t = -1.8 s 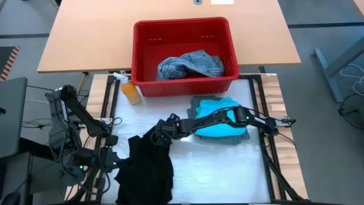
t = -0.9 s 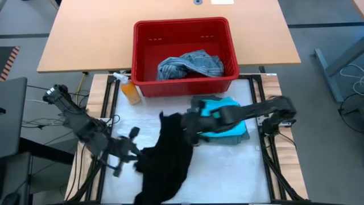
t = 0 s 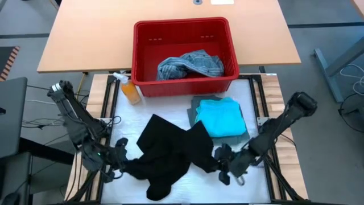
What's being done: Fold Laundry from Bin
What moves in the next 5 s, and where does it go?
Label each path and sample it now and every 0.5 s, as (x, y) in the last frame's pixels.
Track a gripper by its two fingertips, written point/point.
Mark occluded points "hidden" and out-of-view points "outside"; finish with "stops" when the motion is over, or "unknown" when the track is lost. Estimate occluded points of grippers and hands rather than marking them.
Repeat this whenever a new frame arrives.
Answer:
black t-shirt: (169, 156) (169, 157) (168, 157) (167, 158) (166, 158) (164, 158) (163, 158) stops
robot's left gripper: (133, 168)/(133, 168) (137, 171)/(137, 173) (140, 175)/(136, 181) (120, 179)/(119, 184) (137, 164)/(134, 169) (144, 159)/(140, 165) (151, 144)/(150, 150) (175, 161)/(173, 168) (182, 161)/(177, 167) (181, 159)/(176, 164) (179, 154)/(179, 154)
robot's right gripper: (210, 168)/(210, 166) (208, 175)/(209, 174) (209, 176)/(209, 175) (212, 178)/(212, 177) (210, 175)/(210, 174) (210, 176)/(211, 175) (208, 174)/(209, 172) (208, 173)/(209, 172) (207, 174)/(207, 173) (203, 174)/(204, 173) (196, 176)/(196, 174)

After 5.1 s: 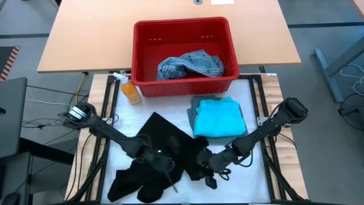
black t-shirt: (160, 159) (173, 156) (185, 152) (197, 149) (197, 149) (197, 150) (197, 150) (196, 150) (195, 152) (192, 154) (185, 156)
robot's left gripper: (180, 152)/(180, 152) (150, 136)/(150, 136) (131, 131)/(131, 131) (170, 155)/(167, 160) (184, 149)/(180, 148) (181, 145)/(177, 145) (179, 148)/(175, 147) (180, 143)/(177, 143) (178, 145)/(178, 145) (169, 138)/(169, 138) (156, 134)/(156, 134)
robot's right gripper: (194, 176)/(194, 174) (187, 156)/(186, 153) (191, 103)/(191, 100) (182, 103)/(182, 101) (183, 106)/(183, 104) (184, 105)/(184, 103) (183, 104)/(184, 102) (183, 105)/(183, 104) (185, 107)/(185, 104) (199, 128)/(201, 119) (197, 170)/(198, 159)

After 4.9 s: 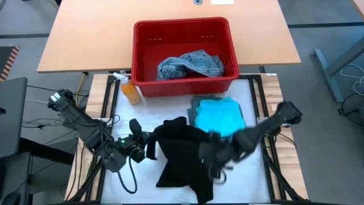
black t-shirt: (185, 156) (185, 156) (185, 156) (185, 156) (185, 154) (183, 134) (181, 110) (181, 96) (189, 123) (189, 144) (185, 157)
robot's left gripper: (157, 134)/(157, 134) (154, 136)/(154, 136) (154, 138)/(154, 138) (154, 139)/(154, 140) (155, 141)/(155, 141) (138, 116)/(138, 116) (113, 81)/(113, 81) (103, 57)/(103, 57) (130, 94)/(130, 94) (128, 156)/(128, 156) (127, 189)/(127, 189)
robot's right gripper: (201, 161)/(202, 150) (194, 197)/(193, 186) outside/(196, 199) (204, 198)/(203, 192) (204, 192)/(204, 191) (217, 162)/(217, 160) (254, 80)/(255, 79) (252, 64)/(252, 63) (261, 108)/(261, 106) (243, 169)/(243, 168) (226, 199)/(226, 198)

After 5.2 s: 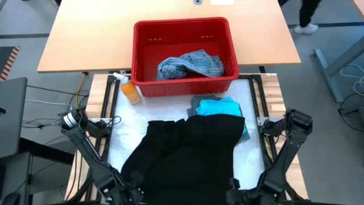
black t-shirt: (184, 161) (183, 162) (182, 163) (181, 163) (181, 163) (181, 161) (181, 157) (181, 157) (181, 157) (181, 156) (188, 143)
robot's left gripper: (134, 199)/(134, 199) (138, 198)/(135, 202) (129, 170)/(127, 177) (130, 153)/(133, 158) (134, 151)/(136, 156) (133, 139)/(133, 140) (129, 131)/(129, 131) (132, 134)/(132, 134) (132, 135)/(132, 135) (132, 133)/(132, 133) (127, 119)/(127, 119)
robot's right gripper: outside outside outside outside/(227, 204) outside/(226, 204) outside outside/(229, 202) outside/(230, 200) (229, 203)/(228, 200) (232, 197)/(232, 197) (254, 179)/(254, 179)

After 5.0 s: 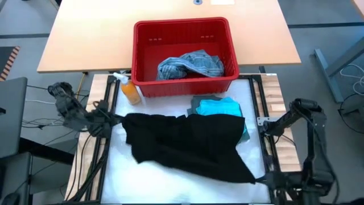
black t-shirt: (188, 143) (187, 137) (179, 128) (170, 118) (182, 129) (188, 124) (181, 104) (179, 92) (181, 83) (181, 79) (167, 116)
robot's left gripper: (127, 119)/(127, 119) (120, 114)/(120, 114) (113, 106)/(113, 106) (96, 90)/(96, 90) (126, 124)/(126, 124) (162, 105)/(162, 105) (109, 65)/(109, 65) (86, 60)/(86, 60) (80, 56)/(80, 56) (79, 54)/(79, 54) (88, 117)/(88, 117)
robot's right gripper: (254, 179)/(254, 179) (250, 164)/(250, 164) (229, 136)/(229, 136) (251, 112)/(251, 112) (238, 127)/(238, 126) (211, 112)/(211, 112) (246, 80)/(246, 80) (261, 70)/(261, 70) (279, 50)/(279, 50) (280, 49)/(280, 48) (246, 99)/(246, 99)

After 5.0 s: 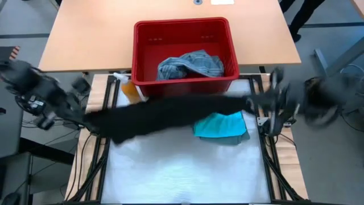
black t-shirt: (167, 116) (171, 182) (183, 173) (182, 120) (188, 123) (170, 144) (152, 165) (158, 164) (159, 166) (167, 169) (174, 172)
robot's left gripper: (88, 117)/(88, 117) (91, 168)/(91, 168) (112, 114)/(112, 114) (116, 85)/(116, 85) (122, 99)/(122, 99) (95, 143)/(95, 143) (119, 96)/(119, 96) (130, 99)/(130, 99) (137, 115)/(137, 115) (130, 133)/(130, 133) (111, 153)/(111, 153)
robot's right gripper: (246, 99)/(246, 99) outside (265, 158)/(266, 157) (253, 98)/(253, 97) (245, 106)/(245, 106) (250, 161)/(250, 160) (229, 119)/(229, 119) (197, 172)/(197, 172) (206, 188)/(206, 183) (217, 178)/(217, 174) (240, 161)/(240, 160)

